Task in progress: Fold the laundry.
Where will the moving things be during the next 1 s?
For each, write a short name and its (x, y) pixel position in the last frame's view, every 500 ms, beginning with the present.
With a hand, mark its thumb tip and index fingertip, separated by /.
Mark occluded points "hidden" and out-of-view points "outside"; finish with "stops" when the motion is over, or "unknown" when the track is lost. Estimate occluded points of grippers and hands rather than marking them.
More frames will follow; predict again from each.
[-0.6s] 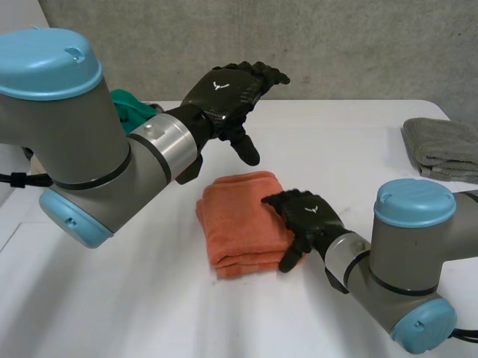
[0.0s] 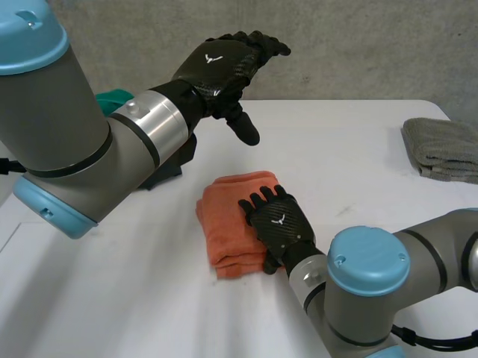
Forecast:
orange towel: (249, 225) (255, 202) (266, 161)
left black gloved robot hand: (255, 142)/(288, 51) (250, 138)/(282, 48) (244, 129)/(275, 38)
right black gloved robot hand: (269, 271)/(241, 203) (273, 235)/(250, 176) (281, 172)/(268, 130)

